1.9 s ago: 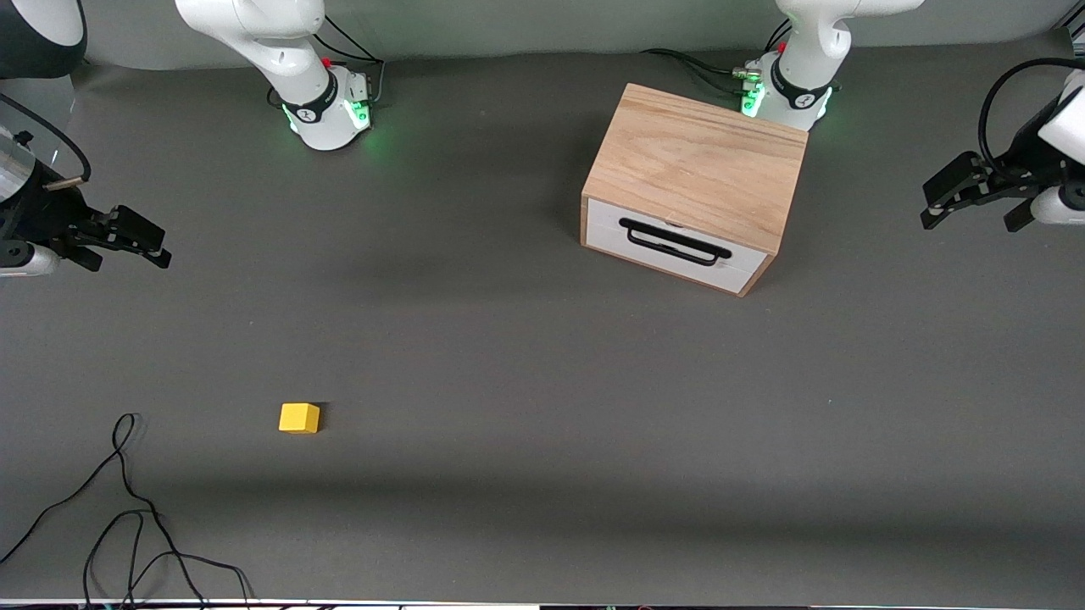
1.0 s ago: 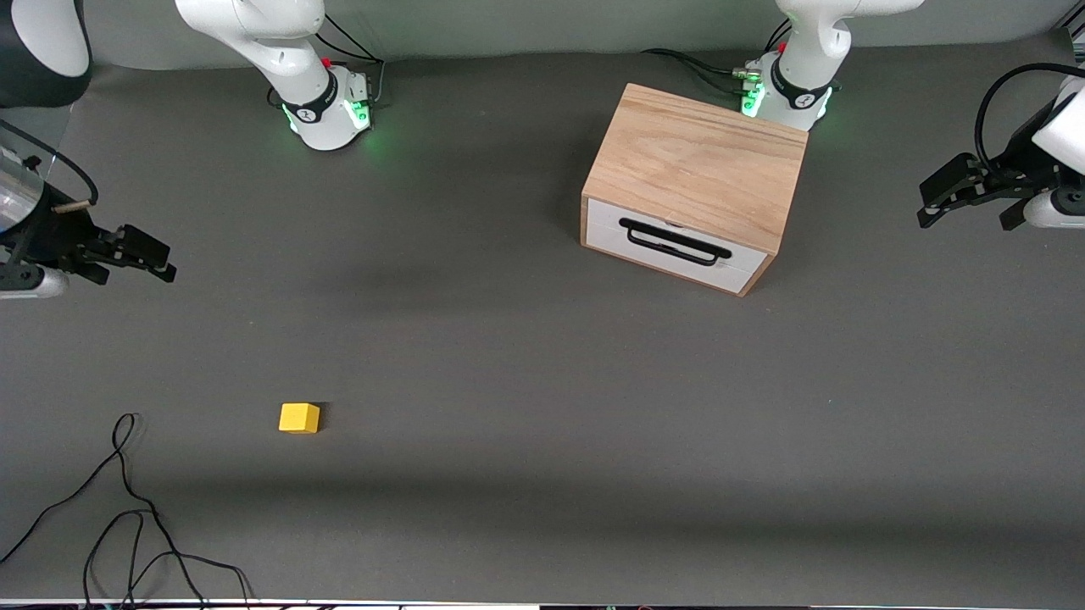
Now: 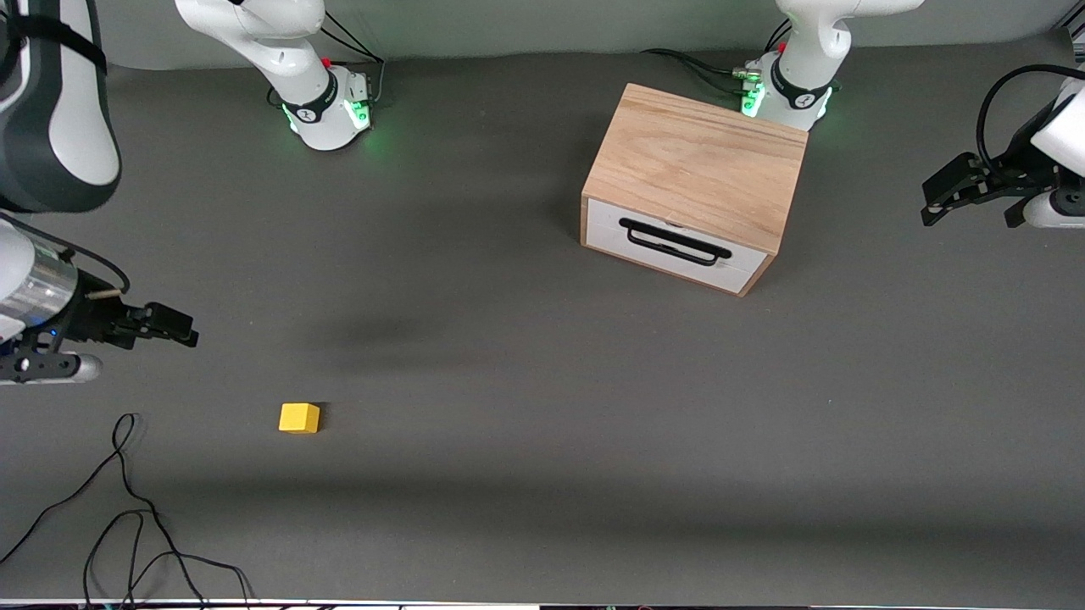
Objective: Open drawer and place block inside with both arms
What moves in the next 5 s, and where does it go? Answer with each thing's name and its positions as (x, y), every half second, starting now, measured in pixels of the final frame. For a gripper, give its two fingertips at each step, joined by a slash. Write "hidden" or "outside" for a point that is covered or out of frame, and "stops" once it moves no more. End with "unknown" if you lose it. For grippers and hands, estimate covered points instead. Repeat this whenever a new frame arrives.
robot's left gripper: (927, 220)/(1005, 220) (929, 220)/(1007, 220) (917, 214)/(994, 215) (890, 235)/(962, 238) (875, 243)/(945, 242) (771, 261)/(832, 240) (692, 281)/(736, 246) (677, 288)/(709, 249) (675, 290)/(704, 252) (678, 278)/(695, 255) (683, 275)/(687, 268)
robot's right gripper: (136, 343)/(194, 341) (157, 361)/(214, 358) (160, 366)/(216, 363) (170, 369)/(225, 366) (172, 370)/(226, 367) (175, 370)/(229, 367) (176, 375)/(231, 371) (199, 389)/(251, 387) (230, 410)/(278, 407) (245, 422)/(292, 418) (260, 424)/(307, 421)

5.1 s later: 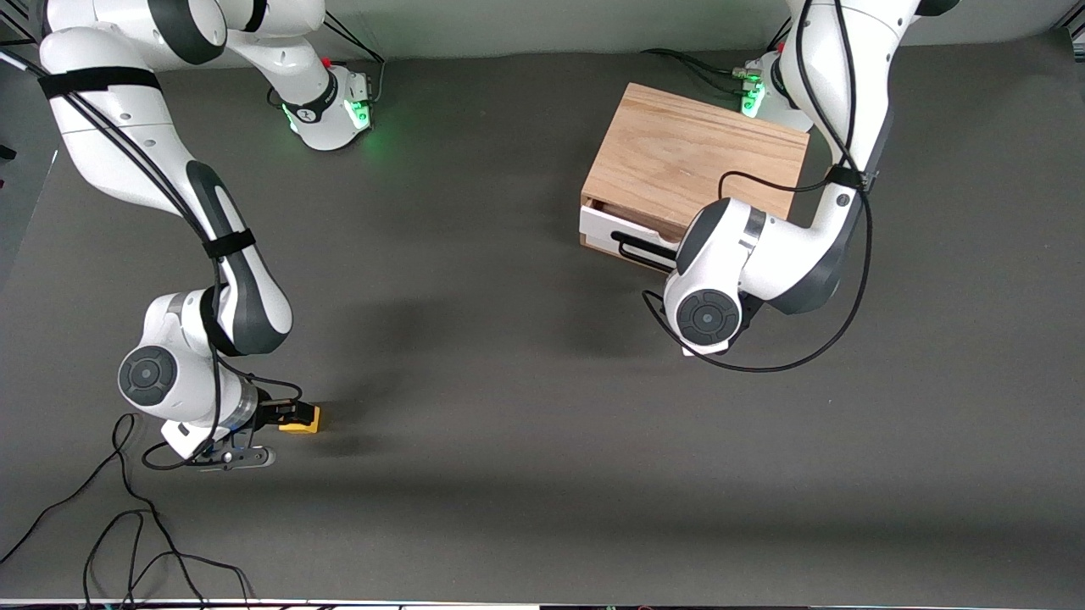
white-fronted drawer with black handle: (676, 236) (671, 249) (667, 261) stops
robot's left gripper: (683, 277)/(687, 270) (677, 300)/(681, 294) (674, 322)/(682, 310) (677, 359)/(706, 316) (747, 313)/(798, 276) (814, 256)/(885, 233) (870, 256)/(944, 248) (867, 249)/(941, 244) (877, 254)/(951, 248) (895, 255)/(970, 253) (901, 250)/(976, 249)
robot's right gripper: (259, 424)/(306, 420) (263, 422)/(308, 420) (265, 422)/(310, 421) (280, 422)/(306, 421) (286, 424)/(313, 423) (378, 361)/(412, 364) (524, 278)/(557, 284) (594, 252)/(625, 259) (610, 249)/(639, 258) (619, 235)/(647, 244) (609, 241)/(636, 249)

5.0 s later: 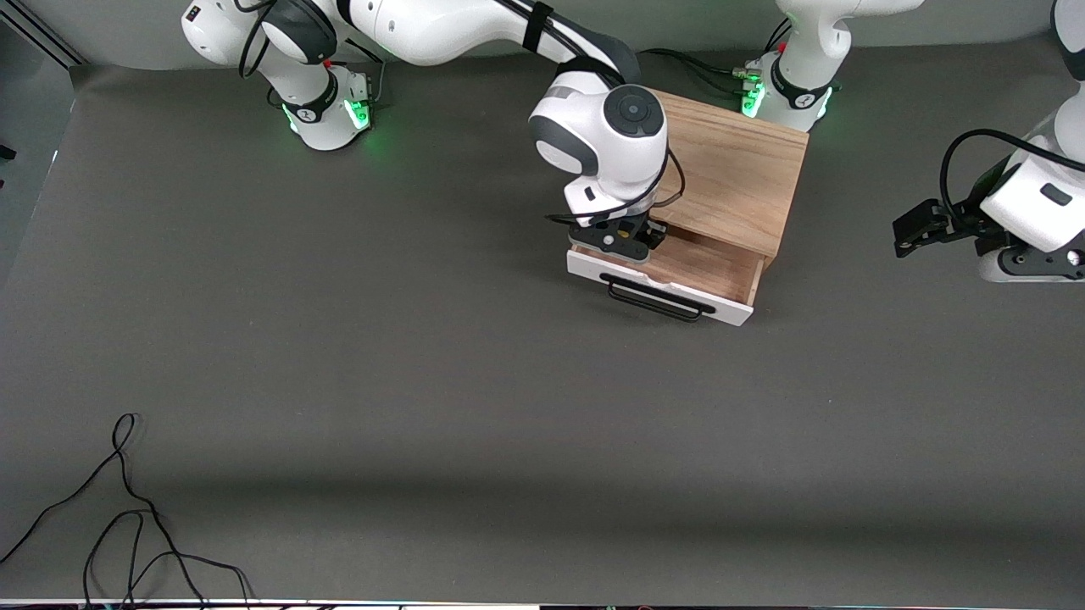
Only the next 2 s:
robot's right gripper: (609, 240)/(636, 249) (602, 239)/(638, 251) (545, 218)/(600, 235) (346, 271)/(406, 288) (178, 279)/(238, 290)

